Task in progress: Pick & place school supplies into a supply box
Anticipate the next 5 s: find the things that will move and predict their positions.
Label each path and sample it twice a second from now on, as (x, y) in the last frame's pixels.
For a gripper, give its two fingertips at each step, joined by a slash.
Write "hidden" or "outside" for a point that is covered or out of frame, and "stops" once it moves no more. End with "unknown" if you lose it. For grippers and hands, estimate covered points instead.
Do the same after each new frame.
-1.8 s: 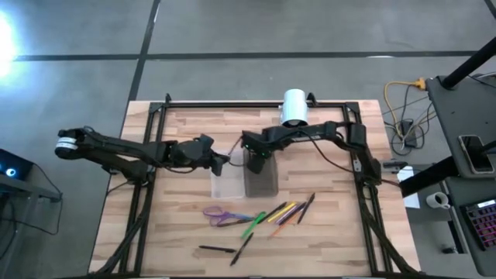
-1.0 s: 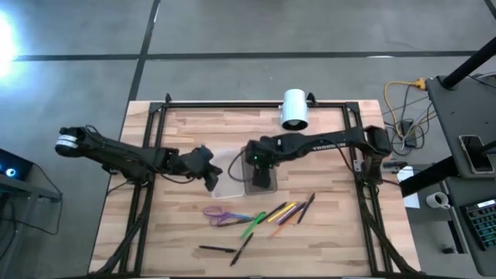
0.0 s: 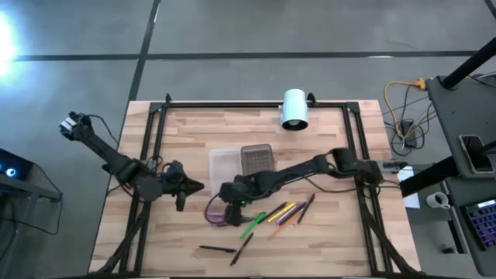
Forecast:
purple scissors: (224, 216) (224, 216) (224, 216) (224, 214) (226, 213) (231, 205) (242, 196) (251, 160) (246, 155) (233, 163) (230, 165)
robot's right gripper: (224, 210)/(227, 201) (217, 208)/(222, 199) (220, 211)/(225, 203) (220, 207)/(225, 200) (224, 206)/(226, 203) (223, 204)/(224, 204) (237, 184)/(237, 184) (255, 151)/(255, 151) (242, 141)/(242, 141) (229, 151)/(229, 151) (228, 151)/(228, 151)

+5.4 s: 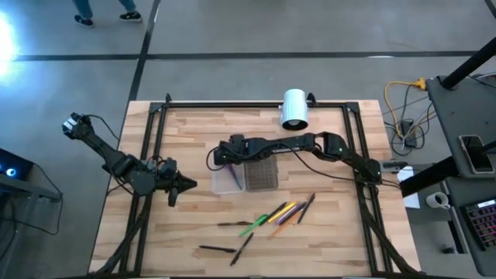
dark brown pen: (236, 224) (236, 224) (236, 224) (236, 224) (236, 224) (230, 210) (225, 197) (229, 176) (236, 167) (242, 165) (243, 165)
robot's right gripper: (228, 157)/(231, 156) (215, 180)/(218, 173) (237, 218)/(236, 211) (236, 229)/(236, 220) (238, 226)/(238, 218) (241, 219)/(241, 217) (227, 209)/(227, 208) (228, 178)/(229, 177) (236, 169)/(237, 169) (237, 162)/(241, 162) (239, 196)/(240, 189)

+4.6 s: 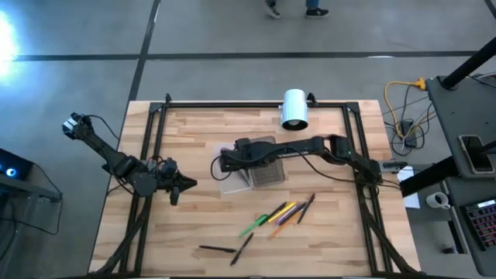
green pen: (254, 225) (254, 225) (255, 225) (255, 226) (250, 217) (239, 188) (237, 164) (241, 163) stops
robot's left gripper: (196, 183)/(196, 184) (196, 183)/(196, 184) (196, 183)/(196, 184) (196, 184)/(196, 184) (196, 184)/(196, 184) (196, 184)/(196, 184) (196, 184)/(196, 184) (196, 184)/(196, 184) (196, 184)/(196, 184) (196, 186)/(196, 186) (199, 197)/(199, 197)
robot's right gripper: (236, 161)/(242, 160) (251, 205)/(250, 198) (254, 228)/(253, 223) (255, 228)/(253, 223) (253, 223)/(253, 223) (226, 184)/(226, 184) (237, 161)/(238, 161) (239, 157)/(242, 157) (231, 180)/(236, 174) (251, 224)/(251, 217) (280, 228)/(279, 219)

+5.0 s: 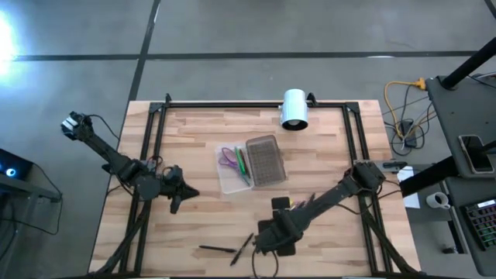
black pen: (217, 249) (217, 249) (217, 248) (218, 248) (218, 245) (222, 219) (228, 157) (227, 158) (226, 165) (233, 171) (233, 171)
robot's left gripper: (198, 194)/(198, 195) (202, 234)/(202, 234) (214, 248)/(214, 255) (215, 246)/(215, 254) (213, 246)/(213, 248) (223, 228)/(223, 228) (228, 158)/(228, 158) (228, 163)/(228, 162) (228, 168)/(229, 167) (229, 172)/(231, 170) (224, 202)/(227, 204)
robot's right gripper: (280, 228)/(279, 219) (285, 237)/(285, 228) (293, 246)/(293, 237) (298, 251)/(298, 241) (295, 247)/(297, 239) (299, 224)/(303, 219) (299, 210)/(304, 207) (294, 206)/(298, 204) stops

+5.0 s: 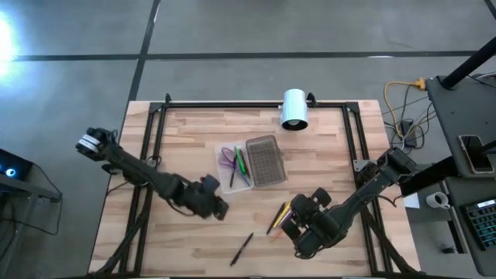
black pen: (242, 249) (242, 249) (242, 249) (241, 244) (239, 238) (238, 231) (241, 194) (230, 164) (228, 166) (225, 167) (222, 168)
robot's left gripper: (224, 202)/(227, 205) (238, 228)/(241, 232) (243, 244)/(249, 252) (240, 251)/(246, 258) (234, 246)/(237, 250) (235, 239)/(235, 239) (244, 190)/(244, 190) (231, 164)/(231, 164) (231, 168)/(232, 168) (229, 168)/(233, 167) (234, 163)/(238, 165)
robot's right gripper: (293, 207)/(296, 204) (298, 215)/(300, 212) (304, 225)/(307, 221) (304, 225)/(307, 222) (304, 225)/(306, 222) (302, 222)/(305, 220) (302, 219)/(305, 216) (299, 214)/(302, 212) (292, 210)/(294, 208) stops

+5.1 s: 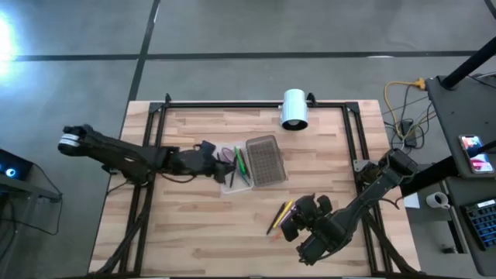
black pen with red accent: (306, 208) (306, 208) (306, 208) (306, 208) (306, 208) (306, 208) (306, 208) (306, 208) (307, 208) (304, 207) (263, 191)
robot's left gripper: (231, 163)/(235, 166) (219, 172)/(220, 175) (238, 190)/(237, 194) (237, 208)/(236, 213) (252, 219)/(254, 225) (256, 213)/(259, 220) (256, 213)/(259, 220) (249, 208)/(252, 216) (249, 207)/(250, 215) (238, 198)/(241, 206) (210, 177)/(214, 181)
robot's right gripper: (291, 209)/(294, 208) (289, 205)/(292, 203) (290, 205)/(293, 203) (291, 204)/(294, 202) (310, 212)/(312, 210) (325, 211)/(328, 210) (317, 201)/(321, 201) (308, 200)/(315, 202) (311, 203)/(315, 205) (306, 199)/(307, 199) (272, 173)/(272, 173)

